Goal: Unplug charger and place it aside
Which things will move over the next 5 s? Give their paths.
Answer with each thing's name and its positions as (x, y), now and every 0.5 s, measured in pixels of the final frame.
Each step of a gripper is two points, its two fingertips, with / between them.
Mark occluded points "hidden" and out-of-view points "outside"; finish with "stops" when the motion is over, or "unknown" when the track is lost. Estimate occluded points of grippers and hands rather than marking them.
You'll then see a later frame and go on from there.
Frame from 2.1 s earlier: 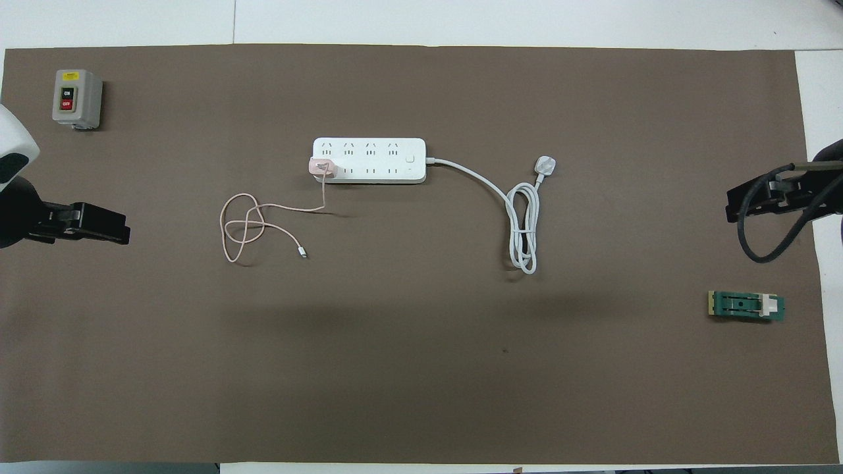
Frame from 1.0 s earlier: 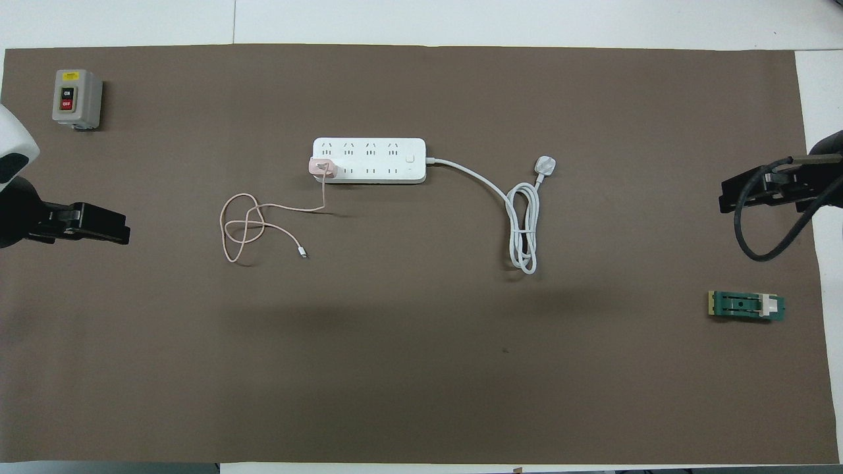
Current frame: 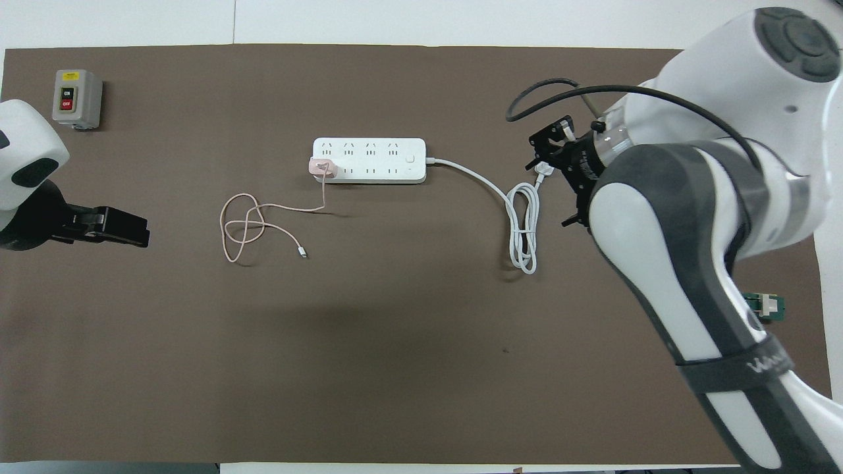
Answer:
robot's left gripper: (141, 238)/(70, 235) (149, 225)/(78, 244) (166, 194)/(120, 249) (240, 145)/(223, 200) (287, 134)/(281, 184) (295, 124)/(289, 174) (312, 137)/(306, 184) (318, 144)/(312, 190) (328, 152)/(322, 196) (328, 161)/(326, 176) (328, 161)/(326, 176)
robot's right gripper: (565, 219)/(531, 168) (490, 209)/(482, 158) (448, 190)/(446, 141) (433, 173)/(430, 127) (418, 171)/(414, 127) (404, 173)/(401, 128) (403, 180)/(399, 136) stops

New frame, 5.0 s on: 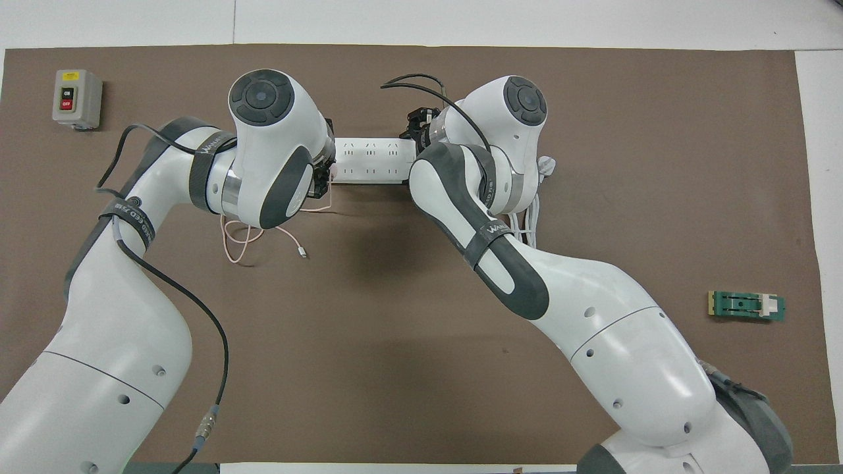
pink charger: (324, 169) (323, 168) (301, 166) (245, 161) (177, 176) (137, 210) (184, 262) (201, 290) (188, 297) (180, 312) (180, 312)
robot's left gripper: (328, 161)/(326, 176) (328, 160)/(326, 176) (304, 160)/(300, 177) (251, 157)/(241, 172) (185, 181)/(167, 190) (134, 220)/(115, 222) (198, 278)/(181, 277) (211, 301)/(195, 299) (192, 302)/(166, 301) (164, 297)/(117, 295) (124, 258)/(70, 260)
robot's right gripper: (406, 181)/(403, 140) (406, 181)/(403, 140) (406, 181)/(403, 140) (407, 180)/(404, 136) (424, 163)/(421, 116) (479, 154)/(472, 100) (548, 157)/(513, 108) (671, 158)/(605, 144) (723, 190)/(650, 187) (736, 206)/(666, 201) (745, 205)/(676, 202)

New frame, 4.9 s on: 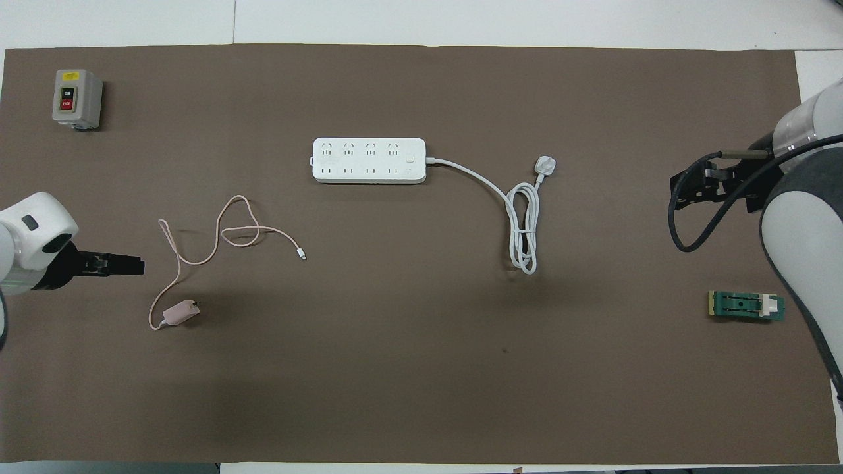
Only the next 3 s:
robot's left gripper: (136, 265)/(83, 266) (74, 250)/(11, 260) (57, 248)/outside (40, 207)/outside (71, 201)/outside (81, 212)/(10, 215) (81, 216)/(11, 218)
robot's right gripper: (746, 205)/(677, 202) (747, 210)/(678, 205) (764, 211)/(694, 202) (790, 188)/(722, 192) (792, 188)/(724, 192) (801, 188)/(731, 192) (801, 189)/(731, 192)

